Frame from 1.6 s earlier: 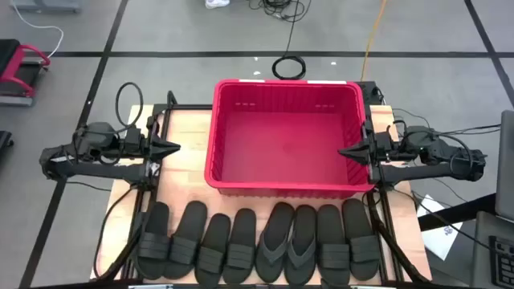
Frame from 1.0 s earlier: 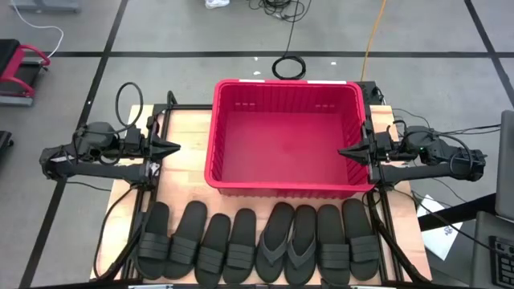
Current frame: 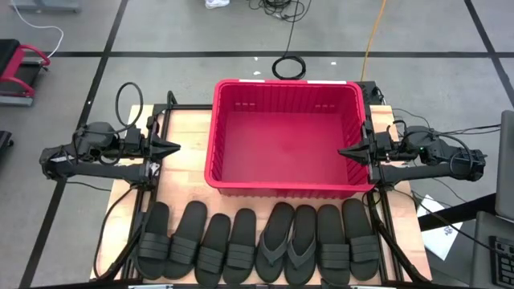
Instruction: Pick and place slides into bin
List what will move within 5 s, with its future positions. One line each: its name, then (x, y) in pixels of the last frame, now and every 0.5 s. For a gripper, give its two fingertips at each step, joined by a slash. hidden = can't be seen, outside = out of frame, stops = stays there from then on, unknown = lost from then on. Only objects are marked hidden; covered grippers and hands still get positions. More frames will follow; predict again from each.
robot's left gripper: (182, 147)/(181, 149) (182, 147)/(181, 149) (182, 147)/(181, 149) (175, 136)/(175, 138) (179, 123)/(179, 124) (202, 131)/(202, 132) (208, 133)/(209, 135) (207, 126)/(207, 127) (208, 129)/(208, 130) stops
robot's right gripper: (339, 151)/(339, 151) (339, 152)/(339, 152) (339, 151)/(339, 151) (339, 149)/(339, 149) (343, 142)/(343, 142) (342, 130)/(342, 130) (354, 154)/(352, 147) (368, 212)/(361, 204) (372, 226)/(364, 216) (367, 240)/(360, 231) (362, 234)/(355, 224)

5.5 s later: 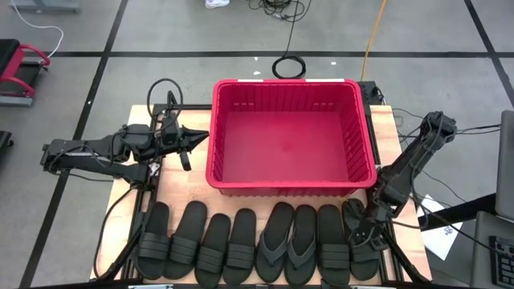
black slide sandal: (361, 239) (361, 239) (361, 239) (362, 243) (363, 244) (367, 246) (368, 248) (365, 247) (341, 191) (358, 108) (333, 122)
robot's left gripper: (209, 132)/(209, 134) (210, 135)/(210, 136) (210, 135)/(210, 136) (210, 135)/(210, 136) (210, 135)/(210, 136) (210, 135)/(210, 136) (210, 135)/(210, 137) (211, 143)/(211, 144) stops
robot's right gripper: (360, 246)/(353, 236) (364, 248)/(358, 238) (365, 259)/(359, 250) (370, 264)/(369, 263) (371, 264)/(371, 264) (372, 263)/(372, 263) (380, 270)/(379, 270) (376, 274)/(376, 274) (345, 209)/(344, 209) (345, 133)/(345, 133) (334, 141)/(334, 141)

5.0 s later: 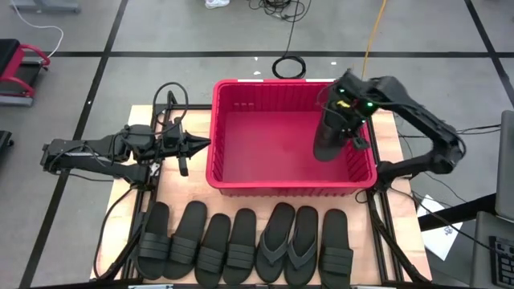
black slide sandal: (333, 122) (334, 131) (334, 141) (333, 144) stops
robot's right gripper: (334, 141)/(334, 141) (334, 151)/(334, 151) (338, 161)/(338, 161) (334, 160)/(334, 160) (334, 158)/(333, 158) (333, 156)/(332, 153) (334, 155)/(331, 148) (335, 152)/(332, 143) (332, 143)/(330, 133) (334, 148)/(331, 143) (326, 145)/(323, 137)

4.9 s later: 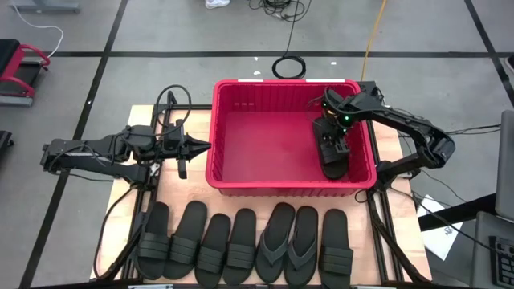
black slide sandal: (331, 148) (331, 148) (331, 148) (331, 142) (332, 136) (334, 143) stops
robot's right gripper: (327, 146)/(324, 139) (328, 146)/(325, 137) (329, 150)/(327, 142) (332, 152)/(331, 149) (330, 135)/(330, 134) (335, 140)/(335, 140) (334, 144)/(334, 144) (336, 141)/(336, 141) (338, 141)/(337, 137) (338, 128)/(338, 122) (353, 134)/(353, 134)

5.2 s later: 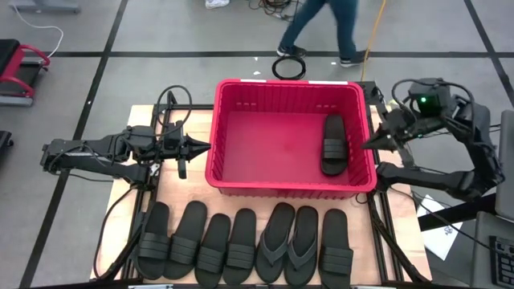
black slide sandal: (336, 250) (336, 250) (336, 250) (336, 250) (336, 250) (336, 250) (336, 250) (336, 250) (336, 250) (336, 250) (338, 232)
robot's right gripper: (361, 146)/(360, 146) (363, 152)/(363, 152) (336, 165)/(336, 165) (328, 214)/(328, 214) (356, 253)/(356, 253) (347, 249)/(347, 249) (346, 261)/(341, 251) (341, 257)/(337, 244) (339, 261)/(335, 250) (343, 263)/(339, 253) (351, 277)/(350, 276)

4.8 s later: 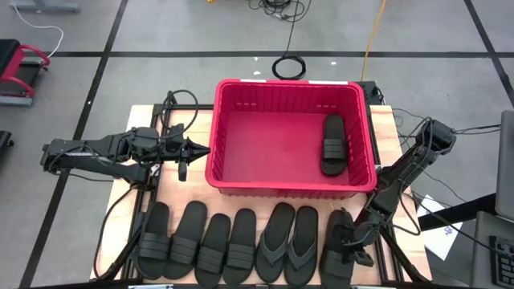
black slide sandal: (337, 250) (340, 204) (342, 158) (341, 121) (325, 122) (312, 132) (303, 140) (304, 141) (304, 142) (306, 142) (308, 143)
robot's right gripper: (344, 265)/(343, 263) outside (354, 245)/(354, 245) (345, 127)/(345, 127) (338, 134)/(337, 134) (319, 150)/(319, 150) (311, 150)/(311, 150) (310, 149)/(310, 149) (311, 147)/(311, 147) (317, 147)/(317, 147) (316, 145)/(315, 143)

